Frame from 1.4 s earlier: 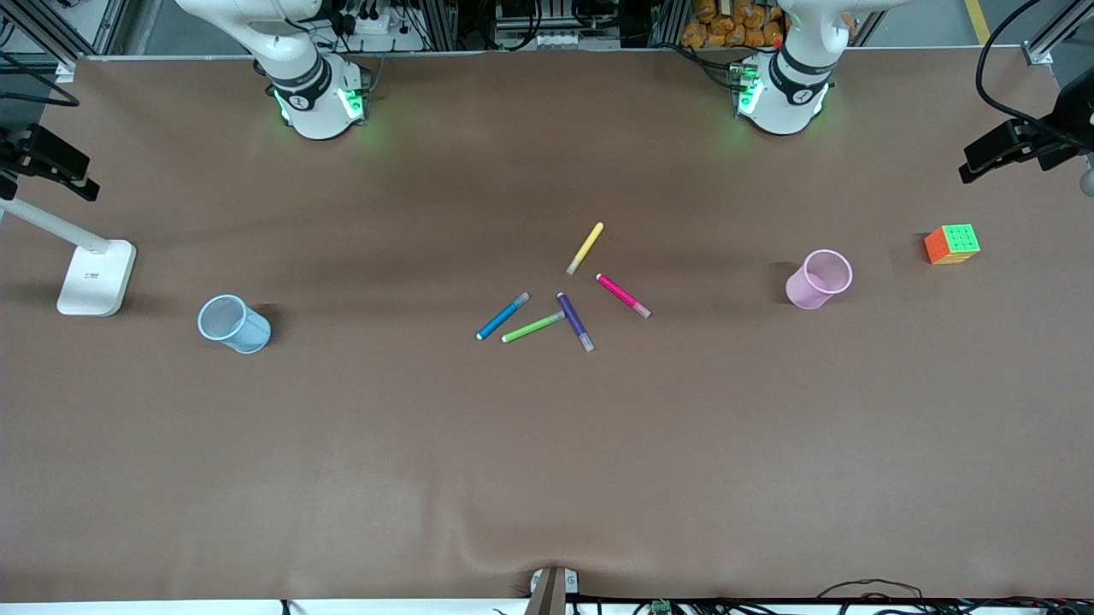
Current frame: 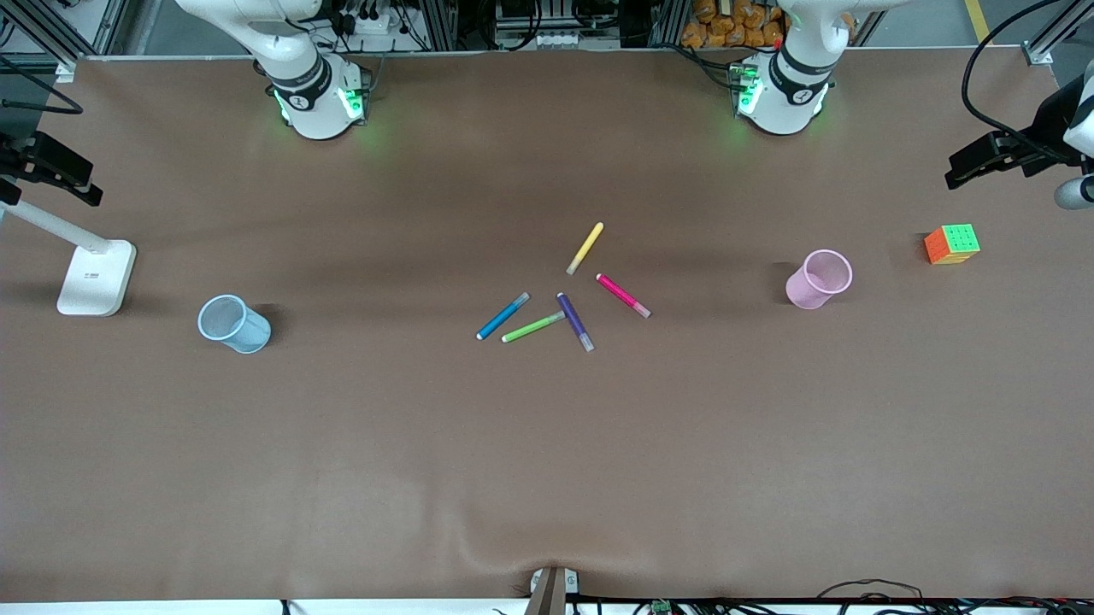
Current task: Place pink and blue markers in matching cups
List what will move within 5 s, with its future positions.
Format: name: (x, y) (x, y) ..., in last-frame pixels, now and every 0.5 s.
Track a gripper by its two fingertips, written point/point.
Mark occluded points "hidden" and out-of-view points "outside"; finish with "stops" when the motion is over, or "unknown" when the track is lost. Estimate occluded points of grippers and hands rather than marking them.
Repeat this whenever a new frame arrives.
robot's left gripper: (954, 186)/(1024, 173) (951, 189)/(1021, 177) (948, 191)/(1017, 178) (931, 193)/(996, 181) (917, 199)/(980, 182) (909, 199)/(969, 184) (853, 240)/(899, 218) (780, 282)/(818, 254) (726, 298)/(758, 266) (685, 310)/(713, 275) (660, 313)/(686, 278)
robot's right gripper: (21, 199)/(97, 200) (25, 207)/(101, 208) (25, 219)/(97, 222) (30, 235)/(101, 238) (70, 293)/(134, 296) (126, 297)/(184, 305) (241, 277)/(291, 301) (388, 289)/(426, 322) (454, 291)/(486, 324) (490, 290)/(514, 316) (501, 293)/(519, 313)

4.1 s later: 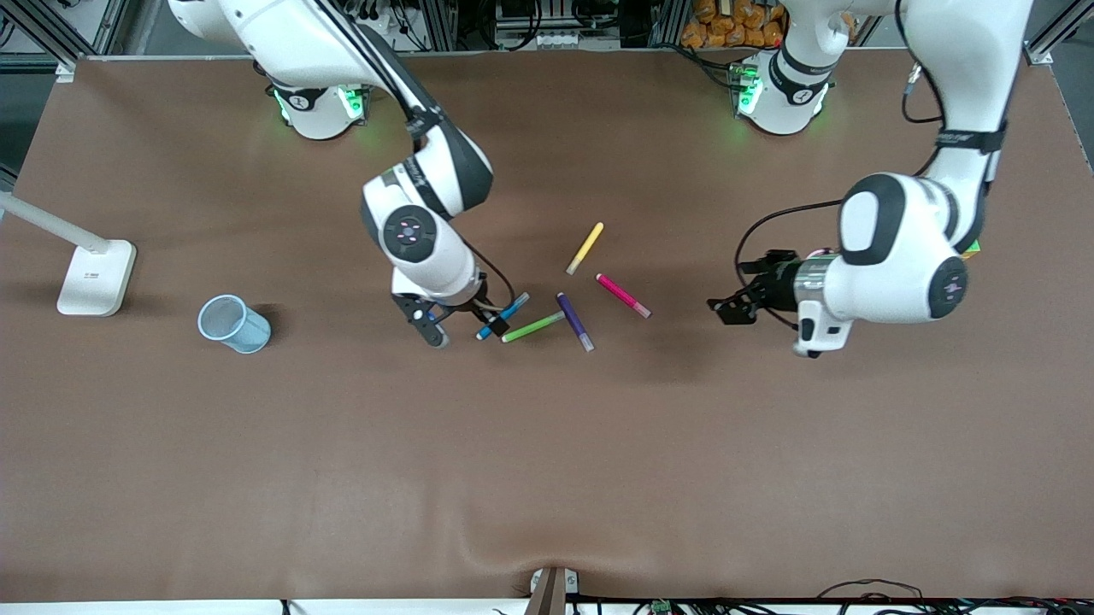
blue marker: (503, 316) (503, 316) (503, 316) (503, 316) (491, 313) (454, 309) (331, 303) (246, 299) (230, 299) (231, 305) (231, 316)
pink marker: (624, 296) (624, 296) (624, 296) (624, 296) (624, 296) (625, 297) (630, 305) (663, 306) (730, 295) (794, 285) (846, 281)
robot's left gripper: (713, 303)/(742, 269) (681, 313)/(708, 277) (655, 311)/(681, 278) (645, 319)/(671, 286) (629, 321)/(653, 290) (631, 318)/(648, 296) (639, 314)/(643, 308) (682, 326)/(687, 319) (757, 313)/(764, 307) (819, 301)/(826, 295) (870, 300)/(878, 295)
robot's right gripper: (469, 292)/(499, 326) (494, 291)/(515, 313) (503, 295)/(521, 314) (516, 301)/(521, 307) (513, 302)/(517, 307) (472, 295)/(477, 301) (335, 281)/(341, 286) (242, 285)/(249, 290) (231, 279)/(237, 284) (229, 279)/(243, 290) (193, 283)/(233, 307)

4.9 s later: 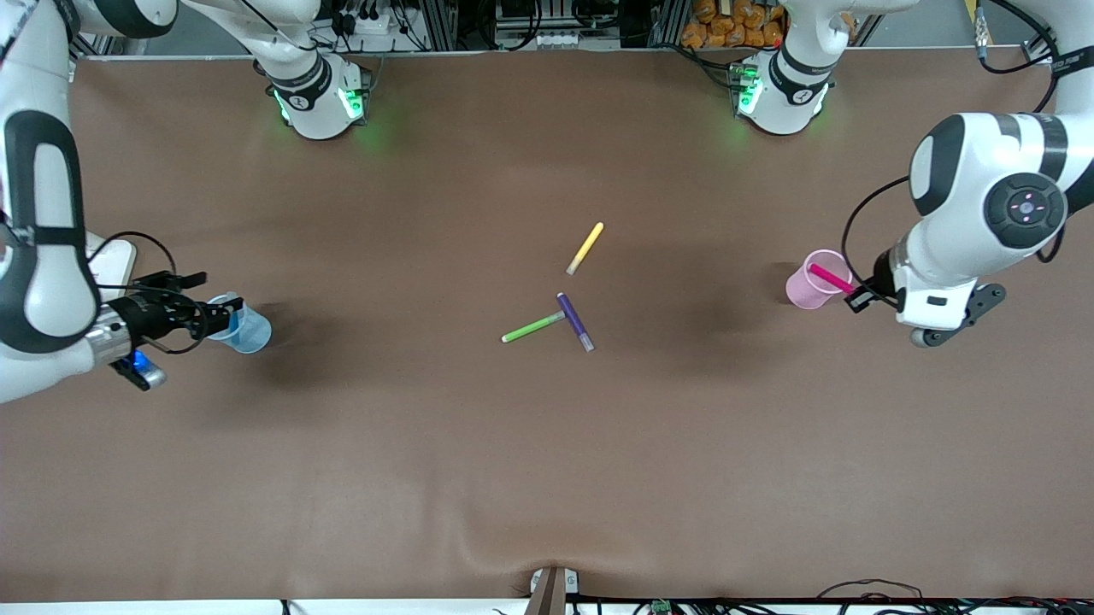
pink marker: (836, 282) (874, 280) (897, 279) (878, 280) (858, 282) (842, 281) (827, 282) stops
robot's left gripper: (860, 299)/(867, 293) (891, 301)/(899, 296) (933, 293)/(941, 289) (923, 292)/(931, 287) (883, 296)/(890, 292) (862, 290)/(869, 286) (848, 290)/(874, 276) (880, 287)/(927, 266) (936, 259)/(999, 245) (973, 222)/(1044, 207) (969, 181)/(1045, 169)
robot's right gripper: (205, 277)/(239, 301) (163, 295)/(209, 317) (94, 245)/(152, 263) (47, 212)/(117, 221) (59, 193)/(131, 196) (51, 199)/(125, 200) (42, 203)/(116, 203) (33, 204)/(108, 201) (25, 201)/(102, 199) stops

